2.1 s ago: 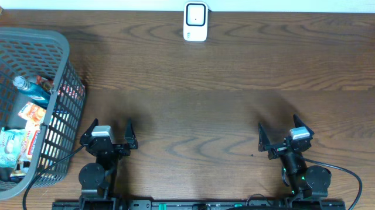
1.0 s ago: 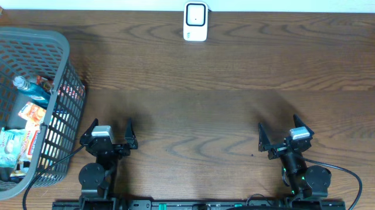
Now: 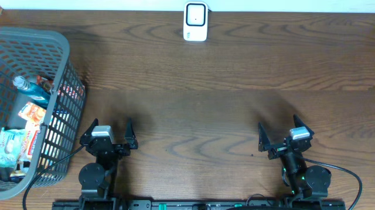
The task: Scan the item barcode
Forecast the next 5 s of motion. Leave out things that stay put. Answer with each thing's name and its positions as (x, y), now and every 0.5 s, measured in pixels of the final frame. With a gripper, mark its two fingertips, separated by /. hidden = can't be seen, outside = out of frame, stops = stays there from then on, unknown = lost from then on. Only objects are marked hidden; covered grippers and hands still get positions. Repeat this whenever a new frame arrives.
blue mouthwash bottle: (36, 93) (36, 93) (36, 93) (36, 93) (36, 93) (36, 93) (36, 93) (36, 93) (36, 93) (36, 93) (27, 87)
robot's left gripper: (98, 119)/(129, 118) (98, 119)/(129, 118) (98, 119)/(129, 118) (105, 118)/(134, 119) (100, 102)/(131, 104) (118, 72)/(143, 70) (79, 53)/(103, 37) (4, 74)/(24, 43) (3, 92)/(24, 64) (15, 94)/(35, 70) (26, 92)/(36, 81)

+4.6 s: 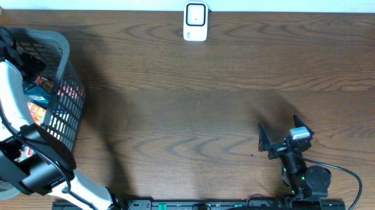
blue mouthwash bottle: (36, 93) (24, 85) (12, 76) (61, 65) (146, 65) (203, 85) (205, 88) (204, 100) hidden (203, 107) (203, 107)
robot's left gripper: (15, 94)/(35, 70) (27, 91)/(34, 83) outside/(4, 67) (25, 62)/(33, 51) (148, 60)/(160, 62) (201, 77)/(209, 85) (210, 80)/(215, 89) (209, 97)/(210, 107) (210, 89)/(211, 115) (203, 58)/(212, 89) outside/(39, 27)

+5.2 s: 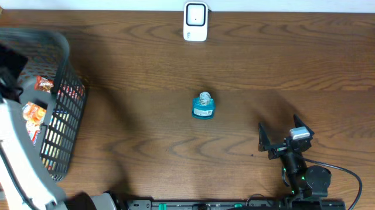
small orange packet: (33, 113) (33, 113) (33, 113) hidden hidden hidden hidden hidden hidden hidden (169, 114)
robot's left gripper: outside/(5, 60) (22, 115)/(33, 88) (27, 120)/(38, 95) (33, 125)/(45, 101) (37, 121)/(45, 107) (37, 117)/(41, 110) outside (107, 78)/(115, 73) (164, 108)/(170, 103) (164, 120)/(179, 104) (105, 74)/(130, 51)

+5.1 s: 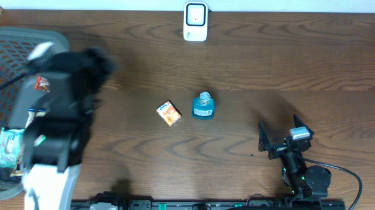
blue mouthwash bottle: (203, 107) (203, 107) (203, 107) (203, 107) (203, 107) (203, 107) (203, 107) (203, 107) (202, 111) (201, 127) (201, 143)
pale yellow snack bag: (40, 142) (40, 142) (40, 142) (40, 142) (37, 136) (23, 109) (9, 81) (61, 36) (180, 53) (241, 103) (241, 103)
robot's left gripper: (71, 76)/(96, 50) (7, 143)/(7, 105) (36, 139)/(25, 110) (53, 146)/(32, 129) (51, 145)/(48, 143) (29, 127)/(29, 127) outside (22, 35)/(22, 34) (180, 25)/(181, 24) (237, 56)/(238, 56) (224, 64)/(227, 64)

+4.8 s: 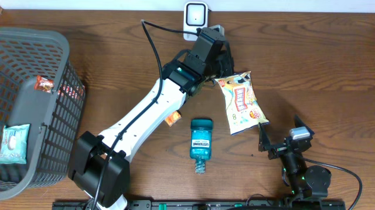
light teal wipes pack: (14, 144) (14, 144) (14, 144) (14, 144) (14, 144) (14, 144) (13, 141) (11, 139) (31, 119) (83, 74) (135, 28)
robot's left gripper: (230, 58)/(232, 58) (196, 55)/(202, 54) (21, 66)/(47, 40) (3, 155)/(2, 123) (5, 154)/(13, 125) outside/(18, 121) outside/(21, 136) (6, 154)/(32, 135) (19, 142)/(21, 141) (10, 66)/(12, 65) (147, 39)/(150, 40)

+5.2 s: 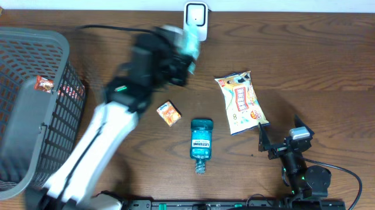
light teal wipes pack: (190, 48) (206, 79) (205, 93) stops
red snack bar: (60, 88) (60, 88) (60, 88) (60, 88) (60, 88) (60, 89) (59, 97) (35, 95) (49, 64) (134, 65) (179, 79)
robot's left gripper: (192, 59)/(194, 60) (191, 81)/(216, 88) (164, 35)/(197, 47) outside/(12, 65) (25, 106)/(42, 81) (48, 97)/(66, 78) (59, 96)/(60, 95) (26, 95)/(26, 94) (39, 52)/(40, 51) (163, 62)/(164, 62) (179, 80)/(180, 80)

